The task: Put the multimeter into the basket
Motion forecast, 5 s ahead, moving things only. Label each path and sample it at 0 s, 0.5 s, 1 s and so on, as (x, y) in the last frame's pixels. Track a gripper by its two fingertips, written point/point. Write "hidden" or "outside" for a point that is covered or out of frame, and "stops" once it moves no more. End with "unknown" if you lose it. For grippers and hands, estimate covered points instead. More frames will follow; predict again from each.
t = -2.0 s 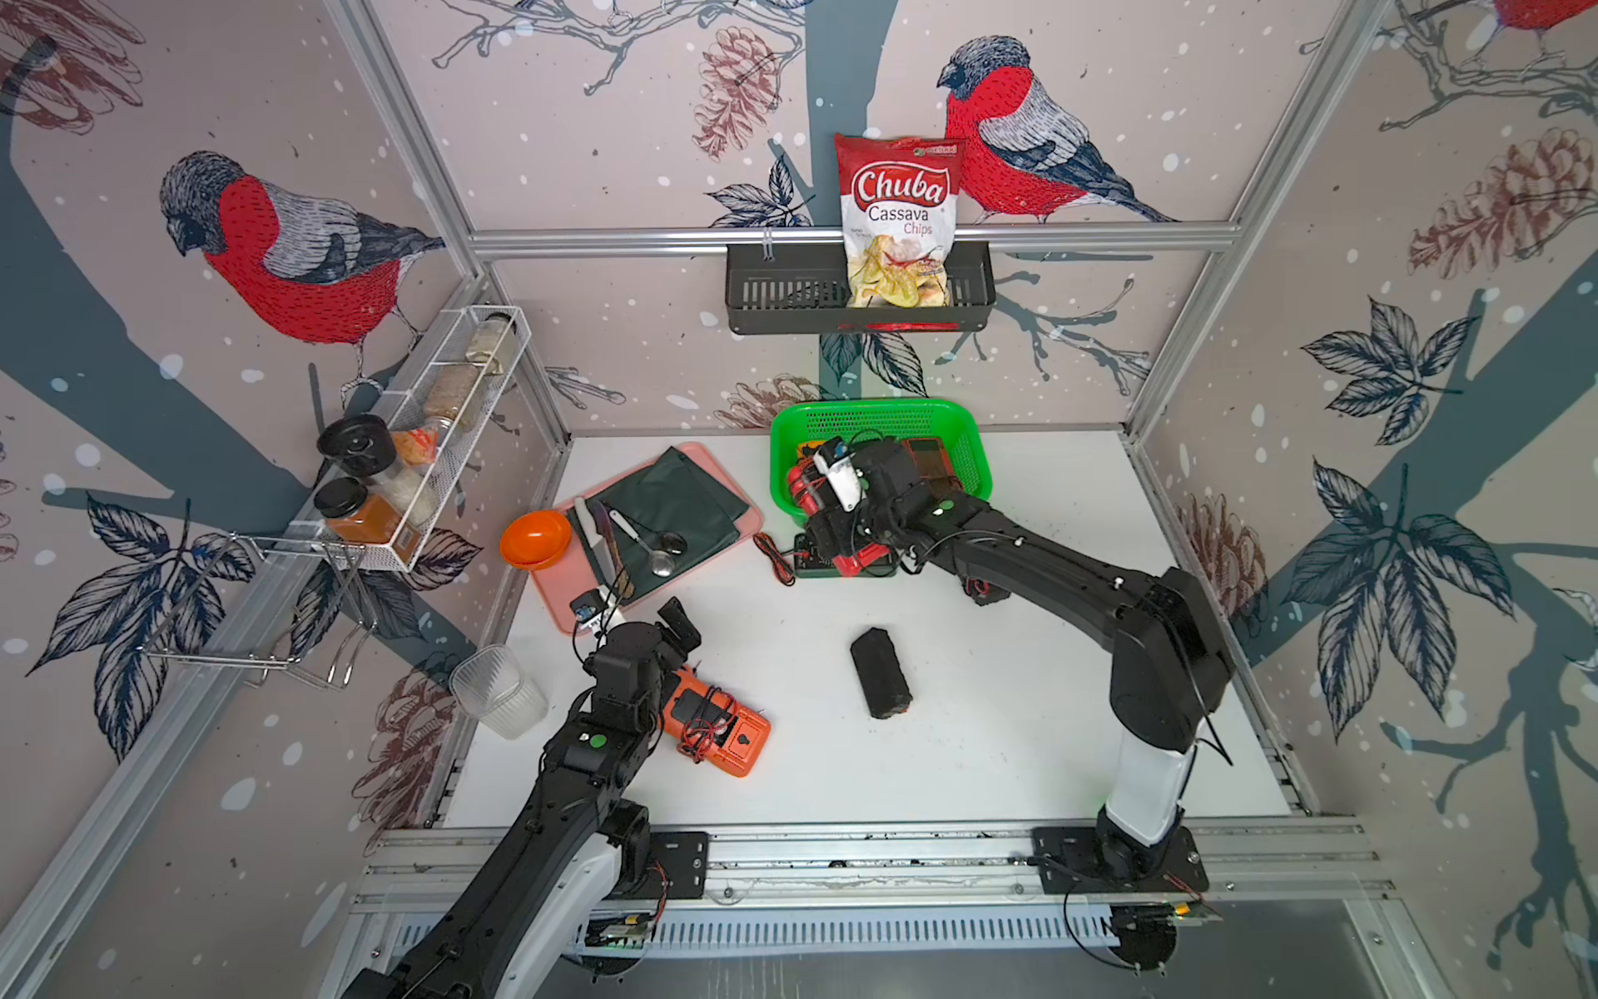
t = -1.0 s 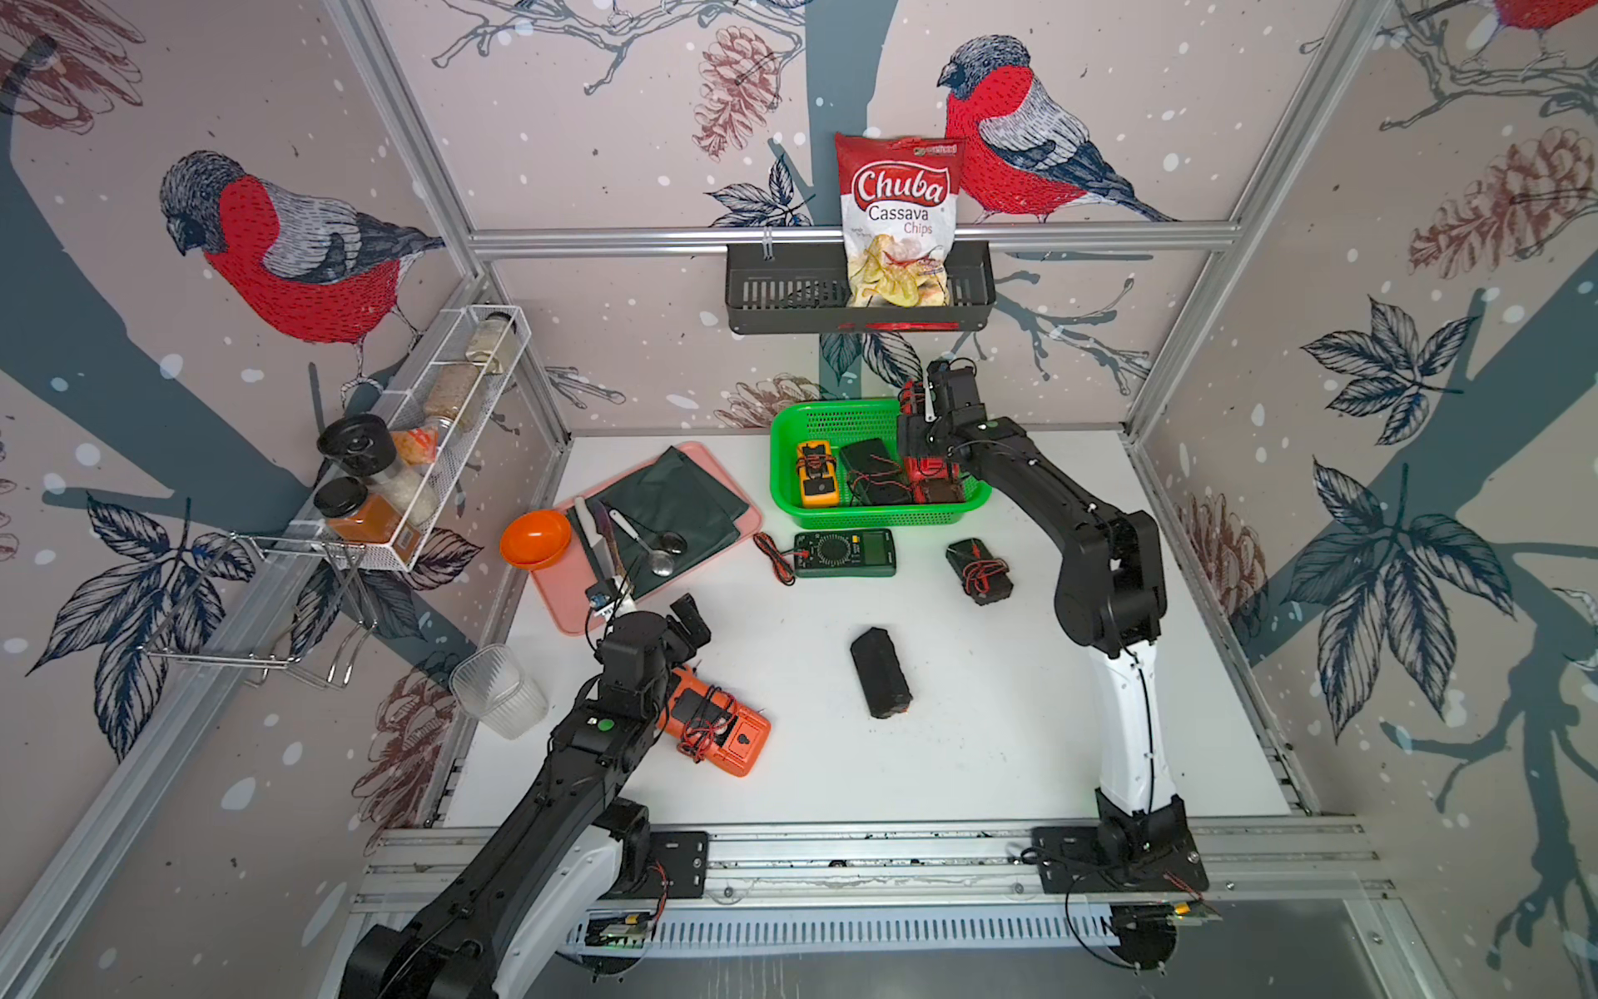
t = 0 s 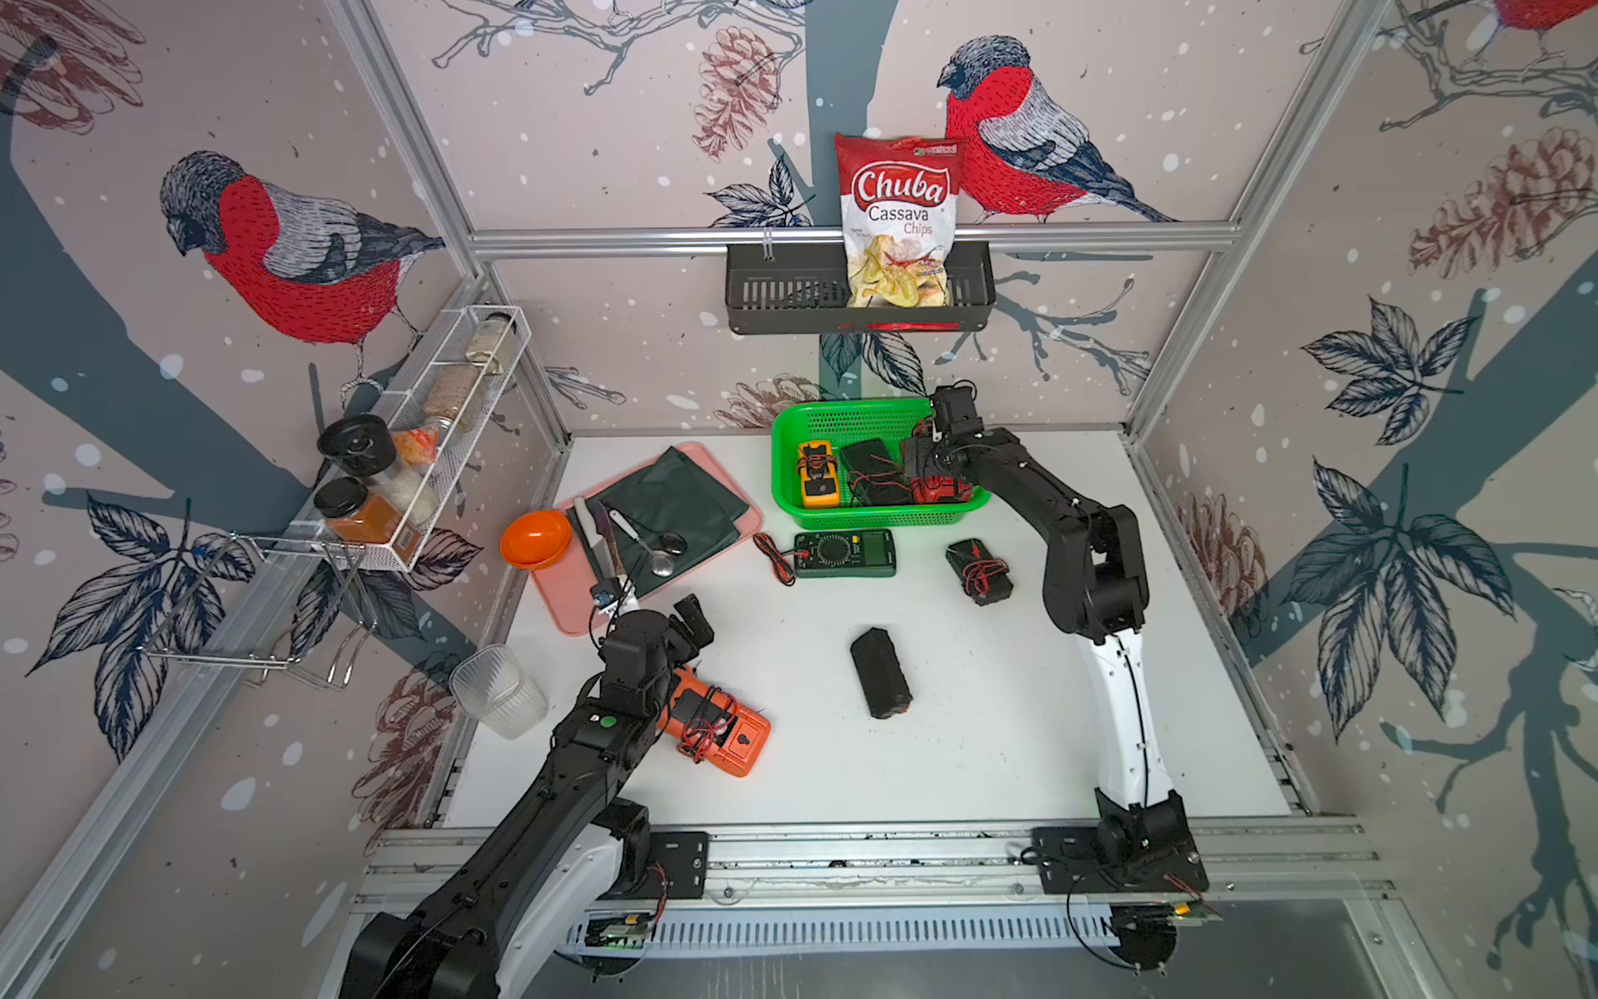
orange multimeter: (714, 722) (714, 722) (714, 722) (714, 722) (714, 722) (714, 724) (709, 722) (742, 697) (749, 704) (754, 719) (762, 714)
robot's left gripper: (640, 628)/(694, 598) (640, 627)/(693, 598) (632, 627)/(686, 596) (620, 674)/(672, 631) (638, 725)/(687, 675) (640, 726)/(692, 679) (644, 715)/(690, 675) (684, 669)/(733, 641) (693, 668)/(753, 647) (718, 695)/(776, 672) (733, 686)/(781, 668)
robot's right gripper: (910, 457)/(961, 454) (907, 451)/(959, 447) (914, 437)/(970, 433) (908, 482)/(967, 476) (901, 513)/(959, 507) (895, 527)/(951, 520) (888, 531)/(942, 523) stops

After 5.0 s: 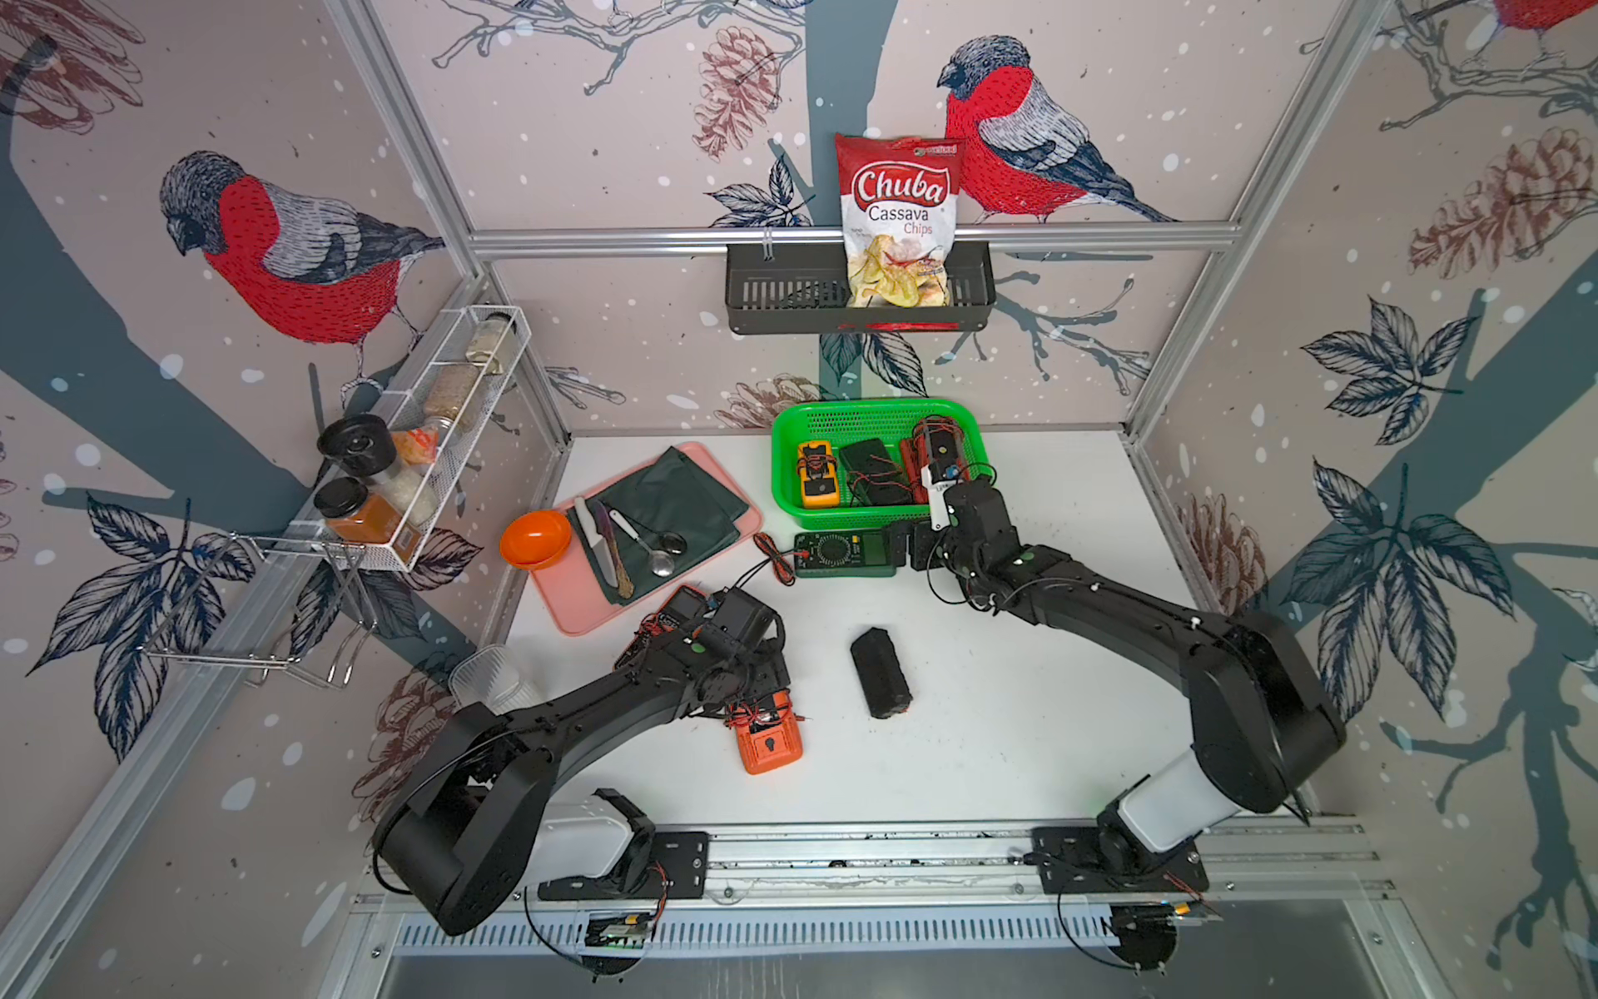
orange multimeter: (762, 714) (784, 639) (802, 564) (819, 552) (824, 552) (841, 527) (870, 471) (881, 440) (879, 452) stops
robot's left gripper: (733, 686)/(781, 668) (758, 604)/(808, 593) (779, 536)/(827, 527) (801, 521)/(846, 512) (808, 524)/(852, 515) (799, 507)/(850, 493) (747, 493)/(800, 476) (722, 532)/(776, 513) stops
robot's right gripper: (884, 530)/(938, 522) (897, 534)/(952, 528) (870, 580)/(900, 562) (839, 578)/(862, 561) (824, 575)/(839, 567) (842, 557)/(854, 555) (887, 471)/(900, 474) (878, 456)/(893, 460) (876, 468)/(893, 472) (881, 465)/(904, 469) (887, 459)/(915, 461)

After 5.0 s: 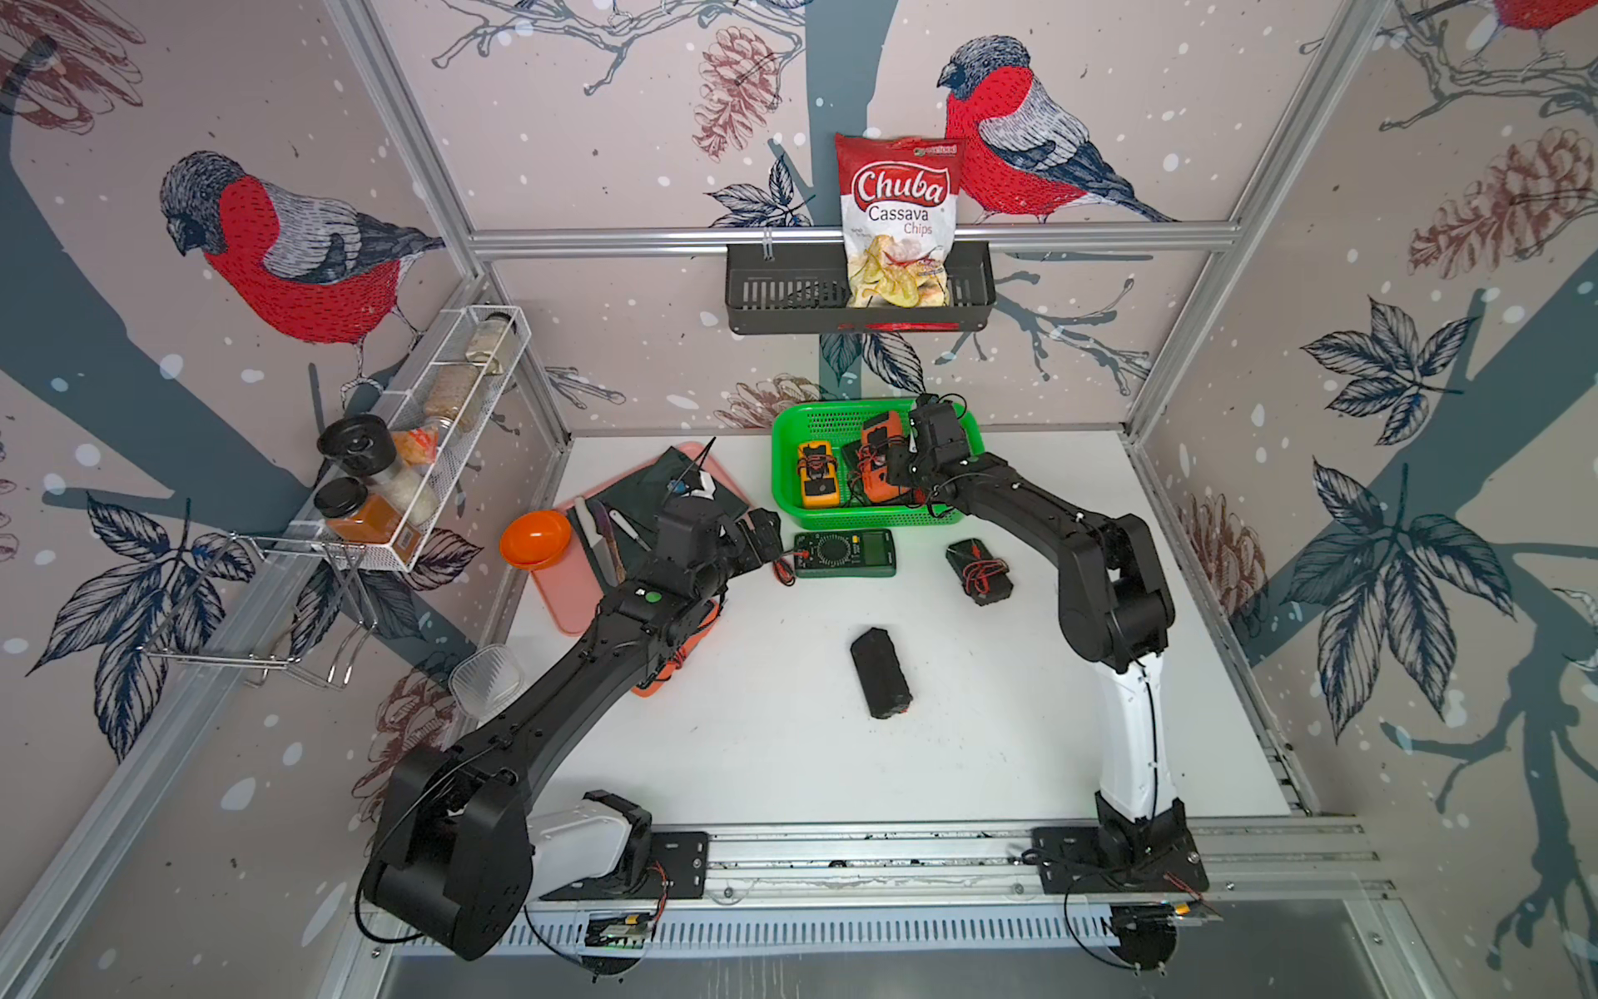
dark-faced multimeter with orange rim: (667, 642) (667, 642) (667, 642) (667, 642) (667, 642) (667, 642) (667, 642) (668, 641) (674, 639) (684, 639) (702, 632)
robot's left gripper: (723, 538)/(776, 517) (727, 540)/(779, 519) (726, 539)/(778, 518) (727, 543)/(779, 522) (728, 543)/(779, 522) (722, 552)/(775, 532) (647, 593)/(708, 573) (611, 625)/(665, 592) (639, 646)/(690, 613) (655, 653)/(707, 622) (666, 632)/(723, 612)
robot's right gripper: (887, 459)/(915, 461) (880, 445)/(901, 444) (883, 434)/(901, 435) (884, 434)/(898, 435) (880, 447)/(900, 450) (892, 469)/(924, 471) (915, 526)/(972, 527) (956, 529)/(1016, 537) stops

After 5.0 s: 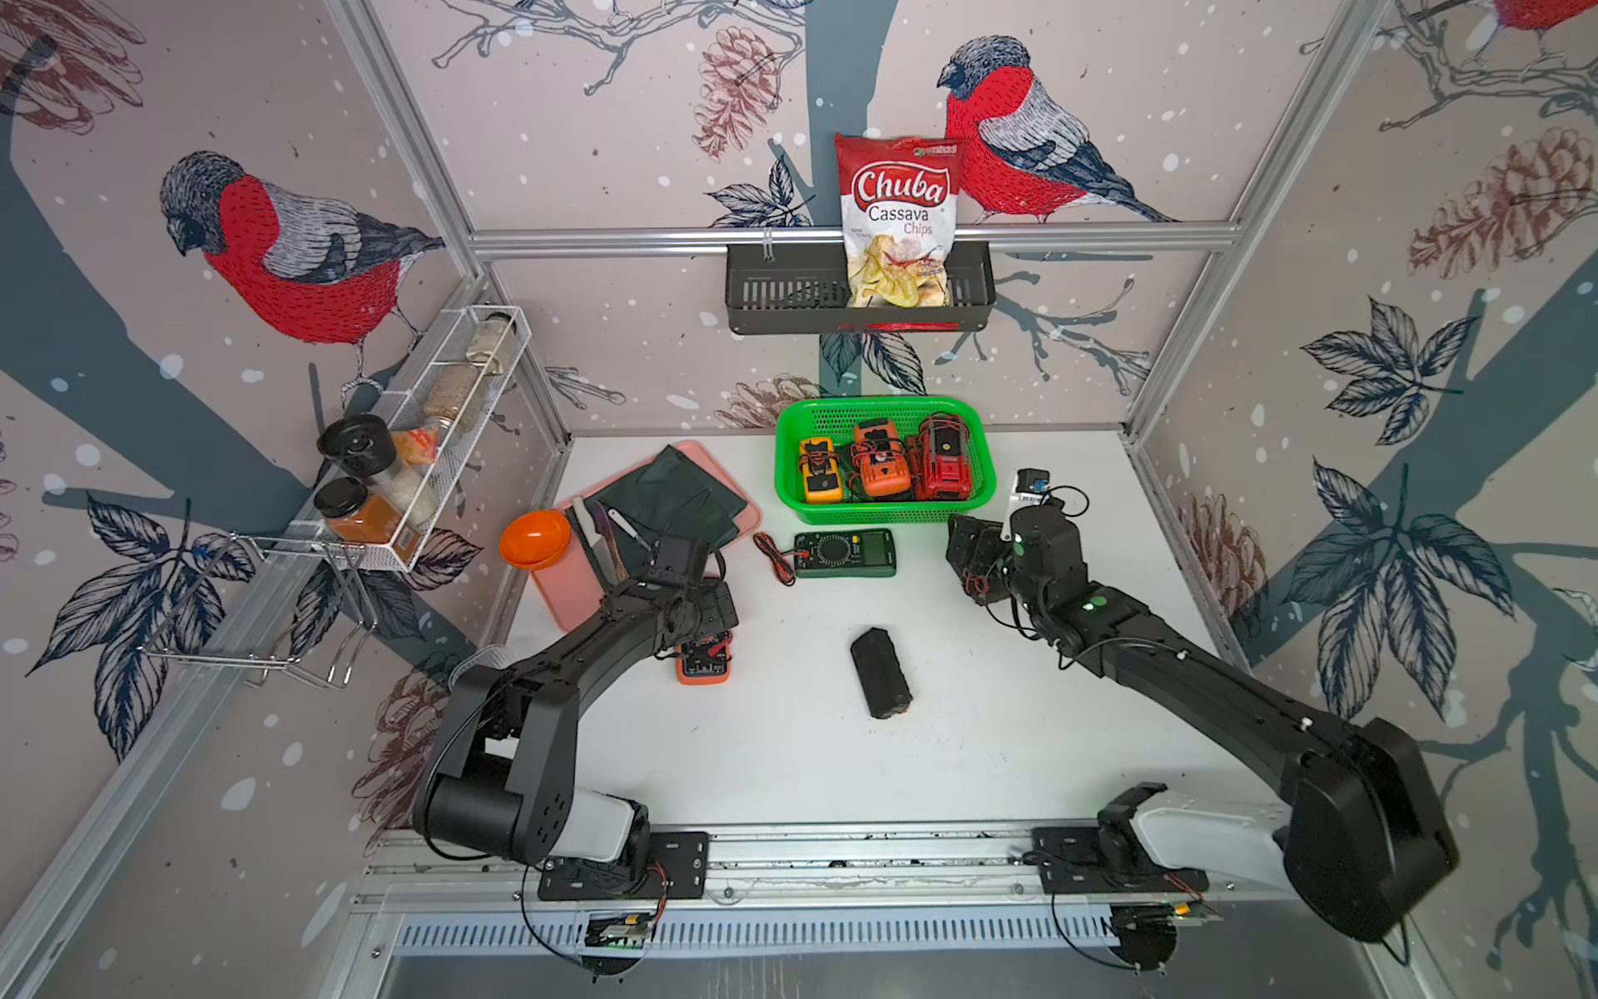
dark-faced multimeter with orange rim: (702, 632) (700, 634) (699, 634) (699, 634) (707, 620) (746, 550) (785, 479) (816, 442) (826, 456) stops
robot's left gripper: (666, 632)/(723, 612) (654, 627)/(714, 611) (667, 625)/(727, 611) (664, 635)/(724, 623) (670, 632)/(721, 620) (711, 529)/(764, 515) (761, 461)/(811, 450) (790, 438)/(837, 430) (800, 448)/(845, 442) (801, 471)/(846, 468) (797, 472)/(849, 468)

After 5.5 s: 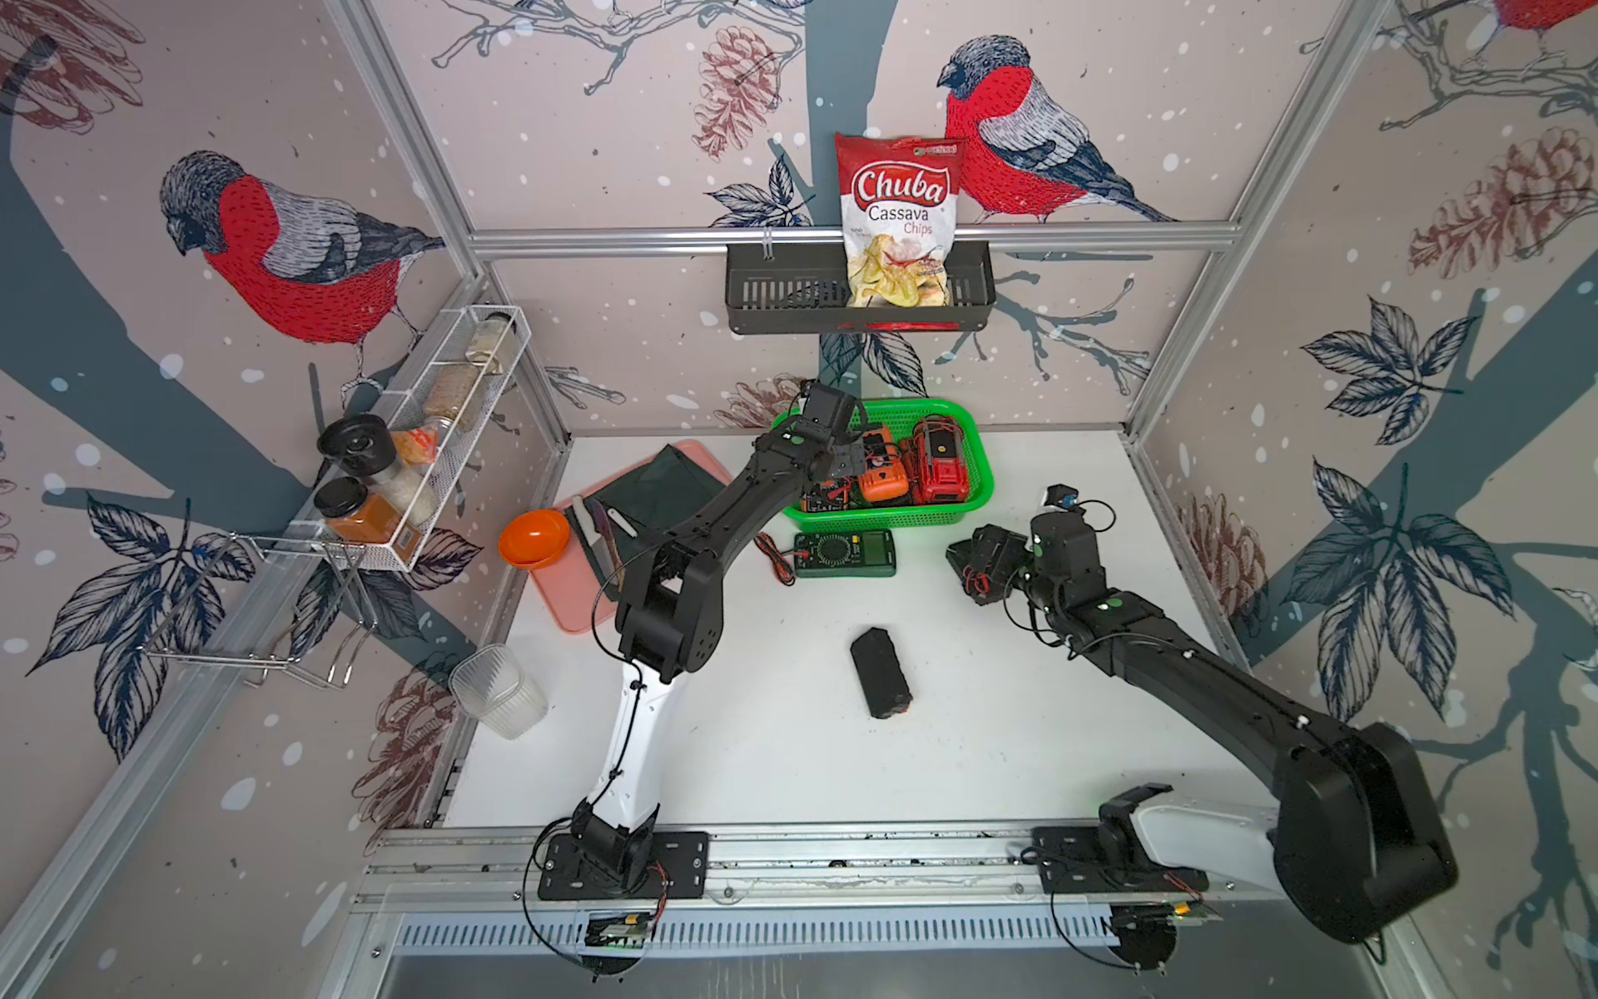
small black multimeter with red leads: (979, 572) (979, 572) (977, 572) (970, 565) (967, 560) (966, 555) (976, 512) (951, 450) (946, 450) (943, 441) (938, 436)
robot's left gripper: (796, 456)/(851, 451) (756, 503)/(815, 494) (728, 551)/(787, 538) (725, 554)/(784, 540) (716, 561)/(773, 544) (713, 561)/(768, 542) (693, 568)/(748, 544) stops
robot's right gripper: (977, 533)/(1032, 551) (988, 548)/(1038, 561) (961, 567)/(1008, 569) (951, 568)/(995, 567) (945, 569)/(999, 565) (947, 569)/(987, 565) (958, 519)/(1003, 518) (935, 449)/(977, 451) (935, 450)/(974, 453) (928, 442)/(966, 445) (922, 438)/(961, 442)

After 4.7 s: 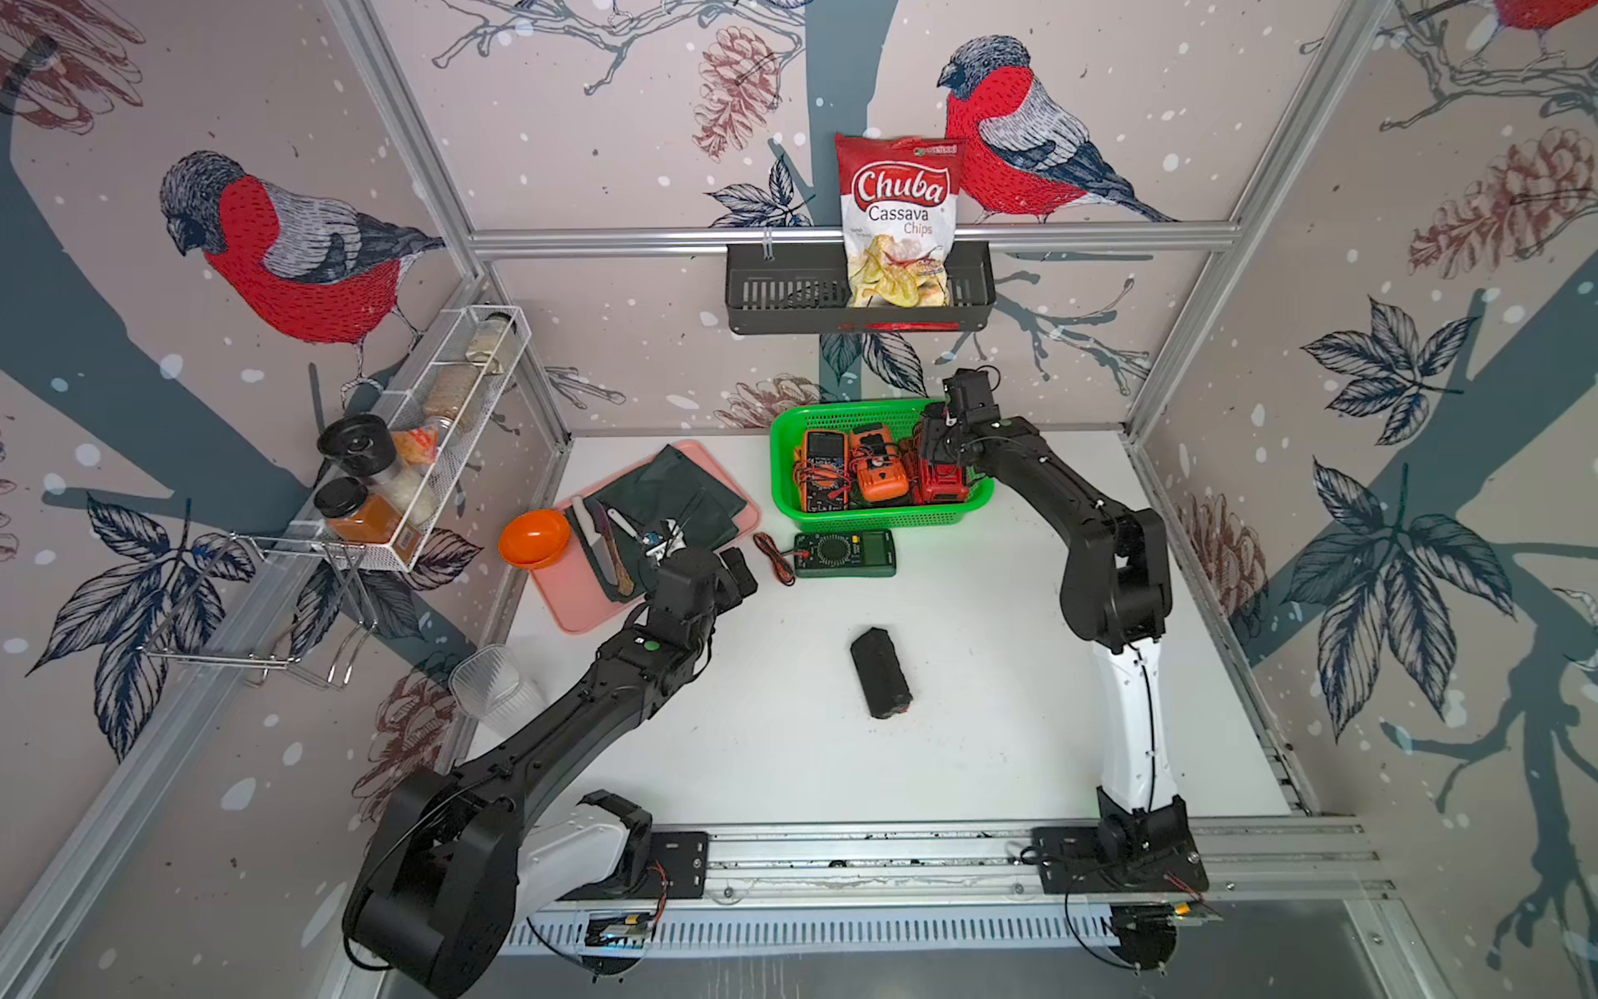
oblong black multimeter: (879, 672) (879, 672) (879, 672) (879, 672) (879, 672) (879, 672) (881, 671) (893, 665) (910, 648) stops
robot's left gripper: (686, 580)/(738, 553) (690, 579)/(743, 553) (694, 577)/(746, 551) (693, 581)/(745, 555) (671, 590)/(724, 559) (661, 599)/(713, 566) stops
robot's right gripper: (926, 439)/(964, 442) (916, 446)/(968, 451) (923, 430)/(977, 435) (890, 519)/(948, 512) (841, 613)/(893, 595) (848, 639)/(892, 626) (863, 675)/(901, 664) (885, 659)/(906, 653) (937, 634)/(955, 628) (867, 658)/(907, 641) (904, 614)/(965, 613)

